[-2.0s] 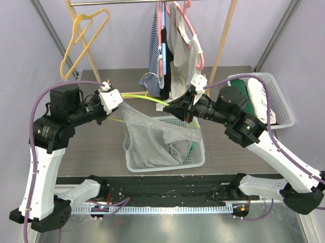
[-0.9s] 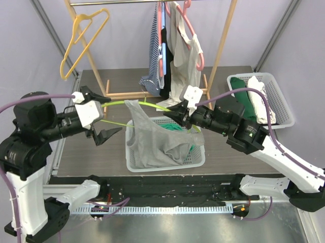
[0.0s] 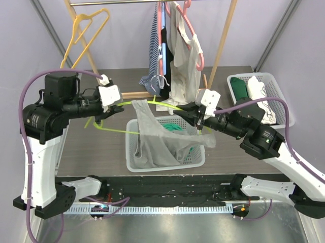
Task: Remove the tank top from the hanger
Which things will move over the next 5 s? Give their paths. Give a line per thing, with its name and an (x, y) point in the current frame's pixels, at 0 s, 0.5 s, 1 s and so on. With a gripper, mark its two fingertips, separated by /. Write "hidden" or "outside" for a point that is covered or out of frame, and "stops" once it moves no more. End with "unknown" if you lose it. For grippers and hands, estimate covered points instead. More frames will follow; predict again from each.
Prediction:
gray tank top: (164, 140) (160, 134) (158, 129) (159, 131) (160, 132) (160, 132) (160, 133) (160, 133) (161, 134) (170, 132) (168, 133)
lime green hanger: (150, 116) (147, 105) (144, 97) (144, 98) (144, 100) (145, 101) (146, 103) stops
robot's left gripper: (123, 107)/(124, 108) (123, 104)/(123, 106) (113, 89)/(114, 91) (113, 92)/(114, 94) (113, 94)/(114, 96) (113, 95)/(114, 96) (114, 96)/(115, 97) stops
robot's right gripper: (174, 111)/(175, 108) (175, 106)/(182, 99) (203, 101)/(217, 100) (187, 107)/(198, 109) (195, 112)/(203, 116) (196, 109)/(198, 109) (201, 115)/(203, 115) (193, 119)/(198, 118) (196, 118)/(196, 118) (221, 120)/(221, 120) (193, 133)/(193, 133)

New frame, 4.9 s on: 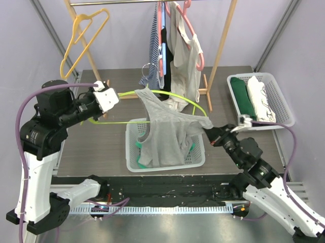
gray tank top: (168, 133) (167, 132) (161, 130) (158, 133) (155, 138) (154, 146) (154, 150) (154, 150) (154, 149) (154, 148) (155, 146)
lime green hanger: (147, 104) (148, 101) (151, 92) (147, 94) (140, 102) (140, 121) (140, 133) (140, 132) (140, 130) (139, 128) (140, 125)
robot's left gripper: (116, 96)/(117, 98) (116, 93)/(117, 95) (116, 85)/(117, 87) (119, 93)/(120, 95) (108, 88)/(109, 89) (108, 101)/(109, 102) (112, 108)/(113, 110) (115, 108)/(116, 110) (115, 105)/(116, 107) stops
robot's right gripper: (204, 127)/(204, 127) (199, 129)/(199, 129) (189, 136)/(189, 136) (184, 132)/(194, 120) (178, 148)/(183, 133) (185, 130)/(192, 110) (165, 131)/(167, 112) (173, 122)/(178, 102) (168, 137)/(169, 121) (166, 136)/(167, 126) (169, 124)/(172, 116)

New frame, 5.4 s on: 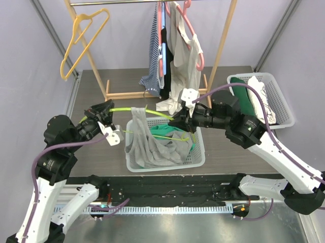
gray tank top: (156, 145) (158, 139) (158, 139) (158, 139) (157, 136) (156, 134) (158, 136) (162, 141) (166, 148) stops
lime green hanger: (140, 123) (152, 105) (151, 103) (150, 105) (156, 106) (179, 109) (199, 104) (209, 92) (200, 89) (179, 106) (158, 124)
robot's left gripper: (114, 101)/(115, 103) (118, 81)/(132, 98) (138, 104)/(144, 113) (142, 98)/(144, 100) (143, 93)/(143, 93) (128, 81)/(128, 81) (137, 82)/(137, 82) (165, 110)/(165, 110) (163, 120)/(171, 136) (140, 97)/(151, 120) (101, 77)/(120, 83)
robot's right gripper: (170, 121)/(170, 119) (180, 107)/(181, 105) (176, 103)/(177, 101) (176, 104)/(177, 102) (180, 105)/(181, 103) (200, 116)/(201, 114) (238, 120)/(240, 118) (239, 108)/(241, 107) (230, 103)/(232, 102) (200, 112)/(201, 110) (184, 120)/(185, 118)

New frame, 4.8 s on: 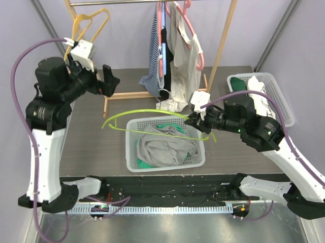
lime green hanger: (159, 123) (155, 126) (158, 129) (159, 127) (160, 122) (161, 119) (163, 116) (161, 111) (150, 99) (137, 87) (110, 62)
robot's left gripper: (99, 71)/(120, 80) (113, 92)/(125, 107) (122, 102)/(125, 114) (121, 101)/(125, 119) (134, 111)/(134, 131) (134, 115)/(135, 123) (135, 117)/(135, 119) (129, 110)/(129, 113) (114, 93)/(115, 96) (107, 86)/(109, 88) (79, 71)/(82, 73)
robot's right gripper: (186, 120)/(186, 118) (180, 122)/(181, 120) (186, 127)/(187, 124) (182, 122)/(182, 119) (185, 115)/(185, 113) (188, 114)/(189, 112) (189, 110)/(190, 107) (198, 111)/(215, 92) (198, 100)/(217, 83) (209, 98)/(232, 84) (215, 95)/(240, 84)

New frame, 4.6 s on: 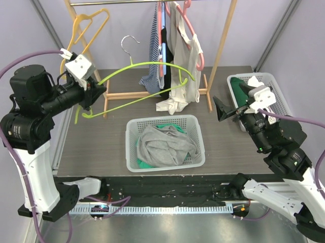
lime green hanger: (133, 85) (101, 52) (100, 52) (100, 43) (100, 31) (100, 31) (103, 26) (109, 21) (113, 24) (112, 24) (109, 20)
yellow hanger: (84, 41) (84, 41) (84, 41) (84, 39) (85, 36) (85, 33) (85, 30) (87, 26) stops
wooden clothes rack: (156, 53) (156, 53) (156, 53) (156, 52) (156, 49) (156, 48) (157, 46) stops
robot's left gripper: (104, 86)/(106, 87) (67, 66)/(70, 68) (70, 64)/(73, 65) (77, 50)/(79, 51) (81, 39)/(83, 40) (84, 51)/(86, 51) (78, 35)/(81, 36) (92, 30)/(94, 31) (96, 32)/(98, 33) (94, 35)/(96, 35) (86, 30)/(88, 31)
robot's right gripper: (213, 96)/(238, 83) (214, 95)/(239, 84) (207, 95)/(231, 84) (204, 96)/(226, 84) (197, 101)/(218, 89) (191, 105)/(210, 93) (193, 111)/(210, 100) (196, 115)/(212, 105) (197, 117)/(212, 106) (194, 117)/(209, 107) (194, 118)/(208, 107)

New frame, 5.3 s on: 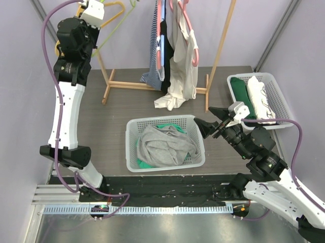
lime green hanger: (110, 20) (117, 28) (114, 32) (115, 30) (117, 26) (114, 23) (112, 21) (112, 20) (109, 21) stops
robot's left gripper: (86, 27)/(89, 27) (97, 33)/(99, 34) (95, 36)/(97, 37) (99, 41)/(102, 42) (94, 32)/(96, 33) (94, 28)/(96, 28) (93, 27)/(95, 28) (93, 29)/(97, 30) (83, 47)/(106, 54) (99, 96)/(118, 101) (91, 95)/(108, 95)
robot's right gripper: (194, 118)/(208, 108) (194, 118)/(207, 108) (193, 119)/(205, 109) (192, 119)/(203, 110) (190, 120)/(200, 111) (191, 118)/(201, 109) (190, 119)/(200, 110) (190, 118)/(199, 110) (186, 113)/(198, 104) (179, 104)/(192, 98) (182, 100)/(196, 94)

